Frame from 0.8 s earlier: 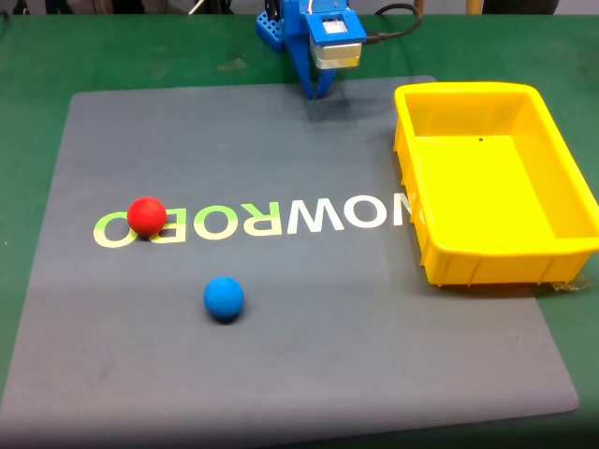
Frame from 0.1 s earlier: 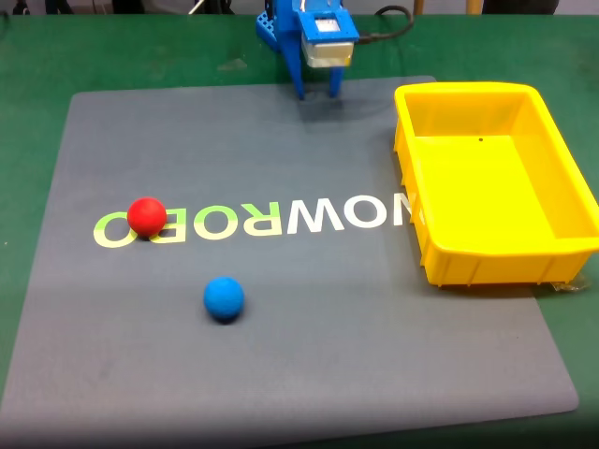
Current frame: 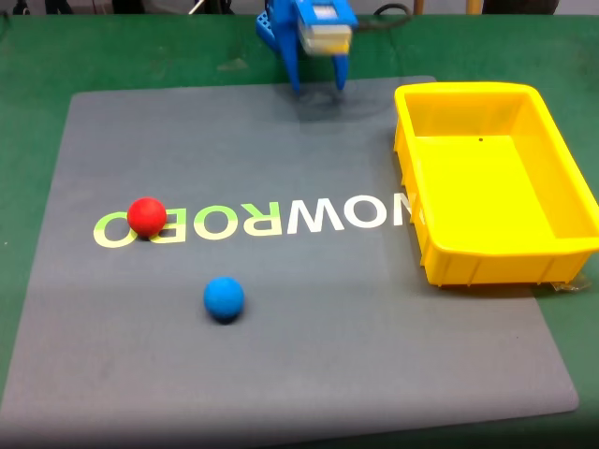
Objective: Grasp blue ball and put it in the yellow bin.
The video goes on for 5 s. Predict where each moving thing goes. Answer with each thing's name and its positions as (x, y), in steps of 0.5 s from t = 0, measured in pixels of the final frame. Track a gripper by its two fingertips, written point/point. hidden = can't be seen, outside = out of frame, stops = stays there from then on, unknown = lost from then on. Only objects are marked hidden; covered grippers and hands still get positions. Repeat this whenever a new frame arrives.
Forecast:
blue ball: (224, 297) (224, 297) (224, 297) (224, 297) (224, 297) (208, 297) (304, 222) (401, 146) (497, 70) (504, 76) (501, 169)
gripper: (297, 92)/(340, 90) (268, 95)/(337, 94) (219, 194)/(296, 196) (198, 260)/(271, 266) (192, 297)/(267, 300) (191, 311)/(228, 313) (287, 239)/(325, 237) (383, 167)/(421, 160) (479, 94)/(518, 83) (488, 99)/(523, 83) (485, 93)/(546, 68)

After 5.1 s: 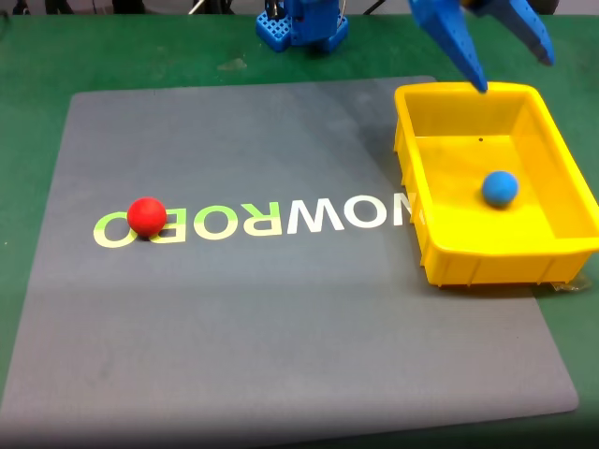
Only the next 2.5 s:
blue ball: (500, 188) (516, 189) stops
gripper: (484, 92)/(550, 65) (389, 39)/(411, 37) (306, 104)/(314, 102) (300, 99)/(309, 98) stops

